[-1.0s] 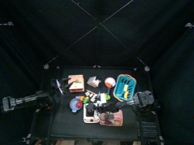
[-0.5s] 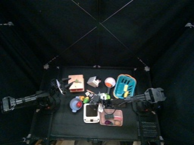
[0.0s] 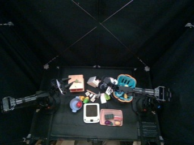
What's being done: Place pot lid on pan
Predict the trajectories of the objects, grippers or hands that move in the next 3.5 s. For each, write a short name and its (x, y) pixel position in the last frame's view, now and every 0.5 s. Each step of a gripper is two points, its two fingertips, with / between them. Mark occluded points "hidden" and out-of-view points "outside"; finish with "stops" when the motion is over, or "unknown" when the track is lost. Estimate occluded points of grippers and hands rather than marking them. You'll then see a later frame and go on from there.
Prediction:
black pot lid: (103, 87) (109, 82) stops
robot's right gripper: (103, 90)/(105, 86) (107, 83)/(110, 80) (107, 82)/(110, 79) (107, 82)/(111, 80) (108, 82)/(111, 80) (107, 82)/(110, 80) (106, 82)/(110, 79) (106, 82)/(110, 78)

